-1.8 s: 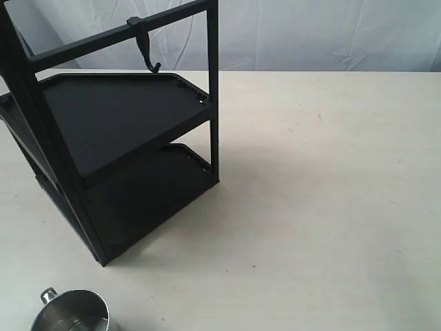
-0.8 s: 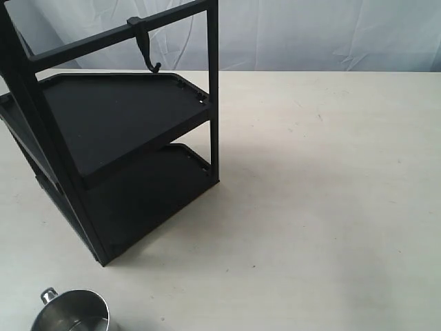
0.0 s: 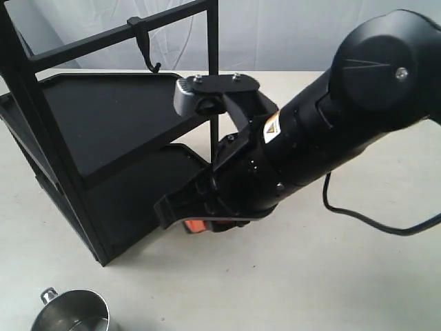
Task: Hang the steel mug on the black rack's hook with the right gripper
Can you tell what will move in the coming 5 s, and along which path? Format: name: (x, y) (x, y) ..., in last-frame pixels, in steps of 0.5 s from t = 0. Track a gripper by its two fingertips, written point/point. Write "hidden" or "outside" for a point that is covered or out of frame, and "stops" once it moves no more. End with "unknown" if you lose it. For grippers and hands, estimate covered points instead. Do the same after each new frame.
steel mug: (72, 320) (72, 320) (72, 320) (72, 320) (72, 320) (74, 320) (75, 320) (80, 324) (101, 303) (136, 199) (171, 95)
robot's right gripper: (188, 221)/(205, 214) (123, 270)/(163, 250) (92, 314)/(133, 289) (90, 320)/(130, 296) (83, 325)/(120, 298) (85, 324)/(121, 297) outside/(128, 306) (108, 319)/(111, 317) (129, 276)/(132, 274) (152, 187)/(154, 186) (192, 92)/(194, 93)

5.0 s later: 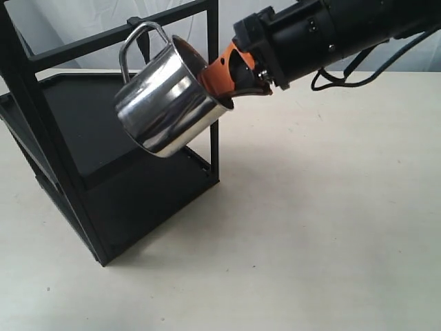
steel mug: (171, 95) (167, 123) (163, 122) (181, 106) (182, 108) (182, 107) (183, 106) (185, 106) stops
robot's right gripper: (192, 92)/(194, 93) (189, 121)/(190, 122) (185, 125)/(186, 125) (198, 114)/(198, 115) (205, 110)/(206, 111) (202, 116)/(204, 118) (204, 118)/(215, 126) (205, 117)/(216, 124) (219, 101)/(229, 111) (234, 77)/(243, 88) (280, 53)/(280, 53)

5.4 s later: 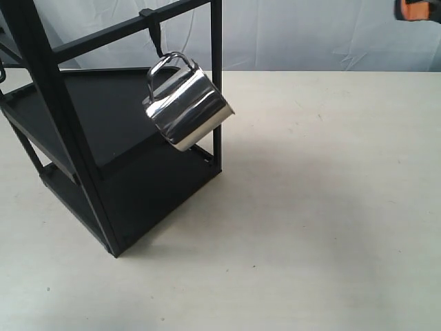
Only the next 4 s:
steel mug: (187, 105) (188, 105) (188, 105) (188, 105) (181, 101) (178, 99) (177, 100) (178, 99) (181, 99)
robot's right gripper: (398, 9)/(398, 9) outside outside outside outside outside stops

